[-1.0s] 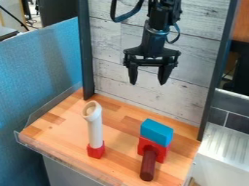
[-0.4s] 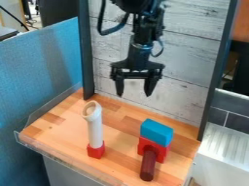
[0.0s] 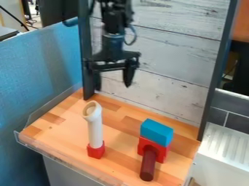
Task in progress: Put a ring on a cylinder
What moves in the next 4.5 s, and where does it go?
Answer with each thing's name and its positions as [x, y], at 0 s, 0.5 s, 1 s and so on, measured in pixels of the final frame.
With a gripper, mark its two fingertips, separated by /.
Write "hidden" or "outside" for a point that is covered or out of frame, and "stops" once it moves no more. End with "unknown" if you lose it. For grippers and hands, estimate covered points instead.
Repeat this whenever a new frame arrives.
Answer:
beige ring: [91, 111] [91, 111] [91, 111] [91, 111] [91, 111] [91, 111] [91, 111] [92, 112] [93, 114] [96, 135]
black robot gripper: [98, 91]/[128, 87] [79, 99]/[108, 92] [69, 105]/[96, 92] [65, 107]/[92, 94] [67, 111]/[94, 97] [75, 114]/[101, 101] [83, 110]/[109, 98] [91, 109]/[117, 97] [95, 108]/[121, 96] [98, 109]/[123, 97]

